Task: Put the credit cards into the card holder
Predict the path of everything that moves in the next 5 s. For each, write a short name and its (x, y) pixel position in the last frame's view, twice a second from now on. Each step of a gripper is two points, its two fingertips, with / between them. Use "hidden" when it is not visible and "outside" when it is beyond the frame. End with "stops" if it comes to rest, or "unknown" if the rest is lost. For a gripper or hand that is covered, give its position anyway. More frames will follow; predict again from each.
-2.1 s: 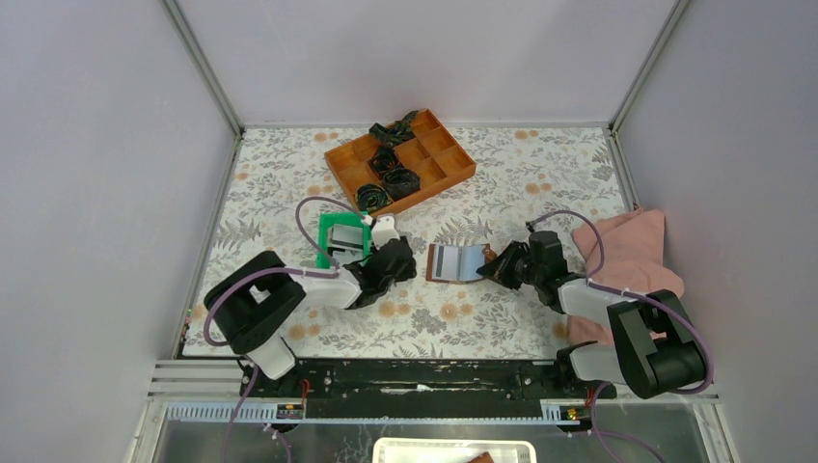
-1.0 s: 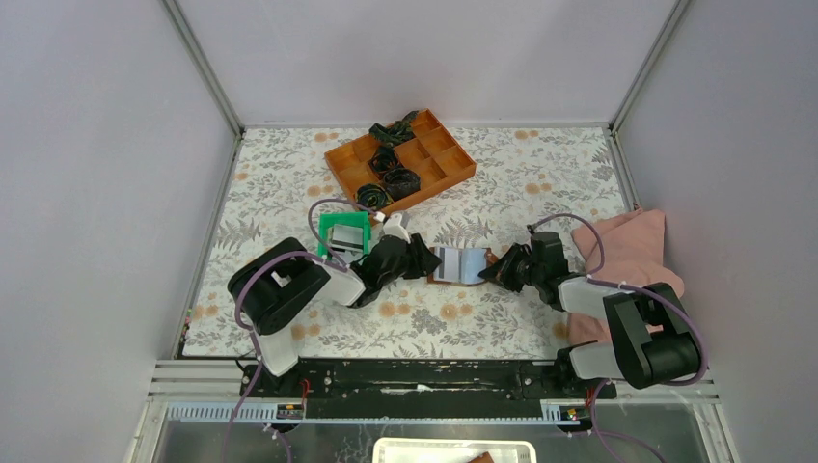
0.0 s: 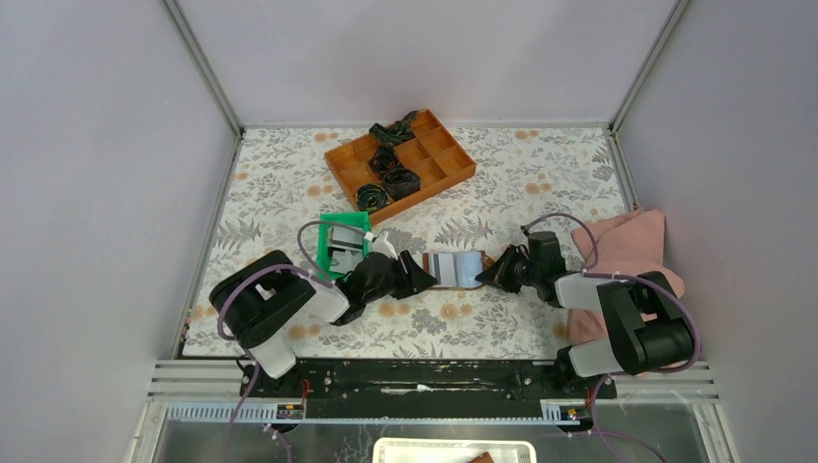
brown leather card holder: (455, 270) (458, 269) (464, 268) (472, 267) (479, 267) (480, 267) (481, 267) (481, 266) (482, 266) (478, 266) (475, 266)
robot's left gripper: (428, 282)/(438, 278) (432, 280)/(442, 276) (443, 264)/(454, 261) (456, 259)/(466, 257) (465, 259)/(476, 257) (464, 261)/(475, 259) (467, 260)/(478, 259) (479, 258)/(489, 257) (480, 263)/(491, 261) (481, 268)/(492, 267) (479, 271)/(489, 269)
robot's right gripper: (478, 277)/(478, 277) (479, 278)/(479, 278) (480, 278)/(480, 278) (483, 275)/(491, 280) (485, 276)/(493, 280) (490, 278)/(499, 281) (495, 277)/(504, 281) (501, 274)/(511, 278) (504, 270)/(515, 275) (504, 272)/(515, 277) (496, 266)/(508, 272)

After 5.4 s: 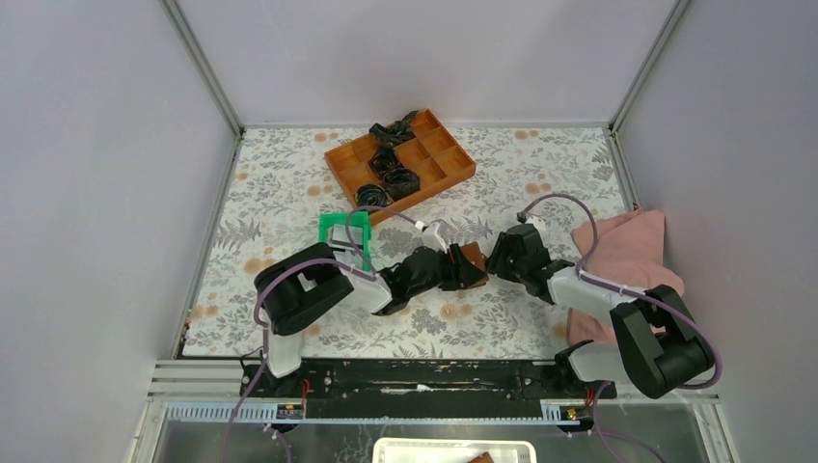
brown leather card holder: (472, 266) (465, 266) (461, 266) (456, 266) (453, 266) (451, 265) (448, 263) stops
robot's left gripper: (473, 271)/(484, 270) (462, 273)/(473, 271) (457, 272)/(469, 270) (453, 272)/(465, 270) (450, 271)/(462, 269) (448, 271)/(461, 269) (445, 270)/(458, 268) (444, 270)/(457, 268) (442, 269)/(455, 267) (429, 262)/(444, 260) (420, 266)/(436, 265)
robot's right gripper: (487, 263)/(500, 267) (481, 266)/(495, 269) (477, 268)/(491, 271) (471, 268)/(486, 270) (467, 271)/(482, 273) (466, 271)/(481, 272) (463, 263)/(478, 264) (467, 260)/(482, 262) (475, 256)/(490, 258) (466, 254)/(482, 259) (461, 259)/(475, 266)

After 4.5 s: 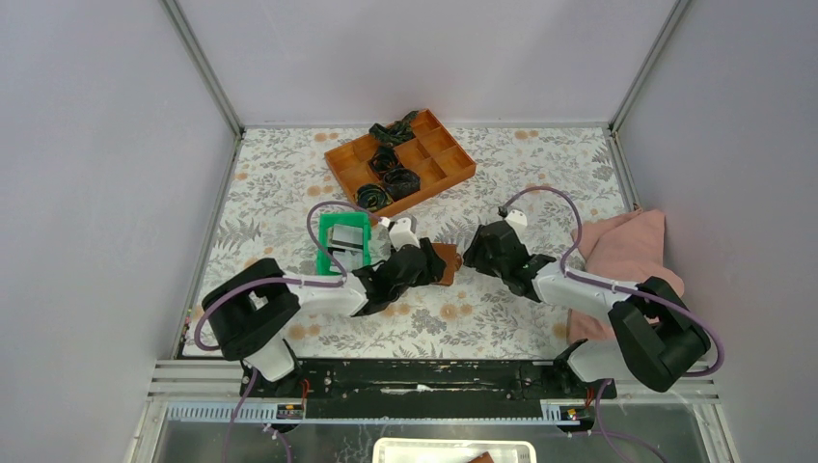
robot's right gripper: (466, 253)/(481, 259) (461, 259)/(475, 266) (460, 255)/(472, 263) (458, 252)/(468, 261) (459, 257)/(468, 267) (455, 254)/(461, 265) stops

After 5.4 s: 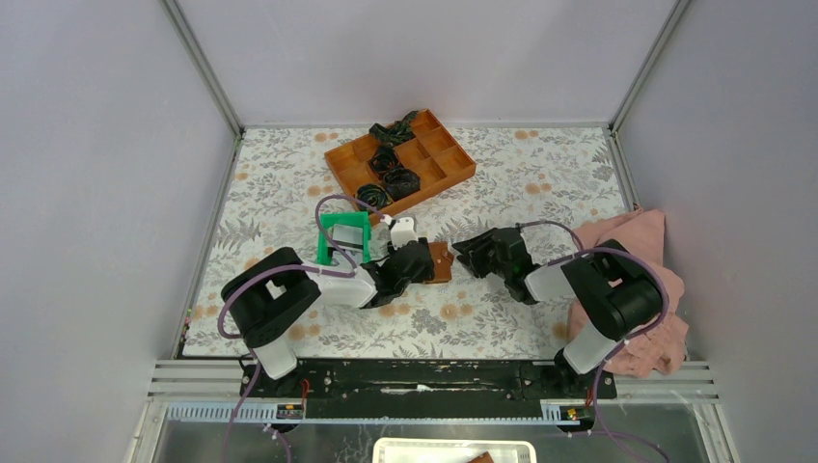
robot's right gripper: (455, 246)/(460, 256) (454, 250)/(459, 260) (450, 251)/(455, 260) (445, 249)/(450, 258) (440, 250)/(446, 257) (439, 251)/(446, 257) (437, 252)/(445, 257) (437, 253)/(446, 259) (439, 255)/(446, 260) (434, 255)/(442, 259) (431, 255)/(438, 258)

